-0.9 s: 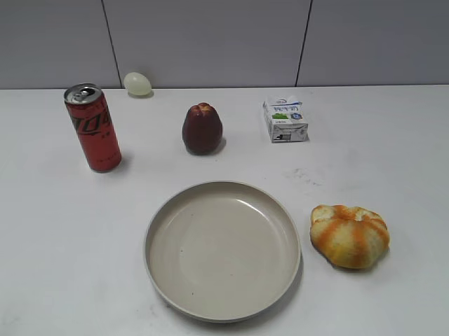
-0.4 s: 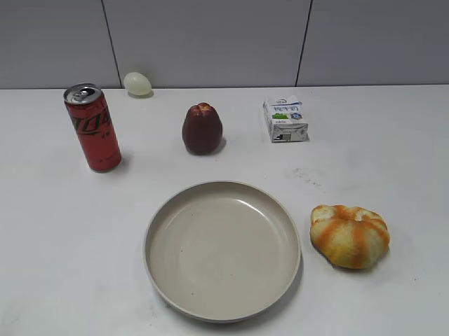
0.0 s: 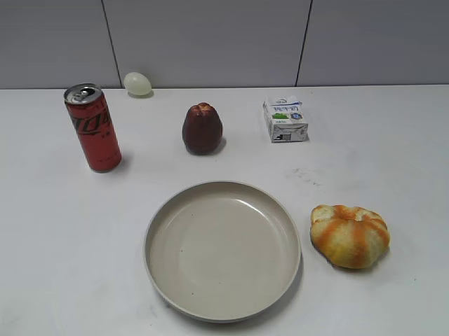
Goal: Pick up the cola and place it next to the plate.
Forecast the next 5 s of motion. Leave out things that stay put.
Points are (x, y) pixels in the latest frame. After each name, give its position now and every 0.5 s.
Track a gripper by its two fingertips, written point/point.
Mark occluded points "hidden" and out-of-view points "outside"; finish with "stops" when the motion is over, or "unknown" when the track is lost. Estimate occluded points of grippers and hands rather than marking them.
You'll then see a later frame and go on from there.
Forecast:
red cola can: (93, 128) (93, 128) (93, 128) (93, 128) (93, 128) (93, 128) (93, 128) (92, 128) (119, 114) (179, 130) (204, 137)
robot's left gripper: outside outside outside outside (36, 57)/(78, 67) (60, 75)/(97, 88) (66, 89)/(100, 101) (70, 98)/(98, 107) (97, 75)/(126, 89) (172, 90)/(198, 107) (187, 108)/(212, 125)

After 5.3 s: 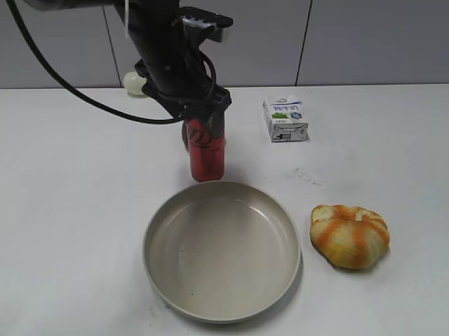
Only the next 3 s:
robot's left gripper: (183, 104)/(213, 125) (73, 52)/(108, 65) outside outside outside outside outside

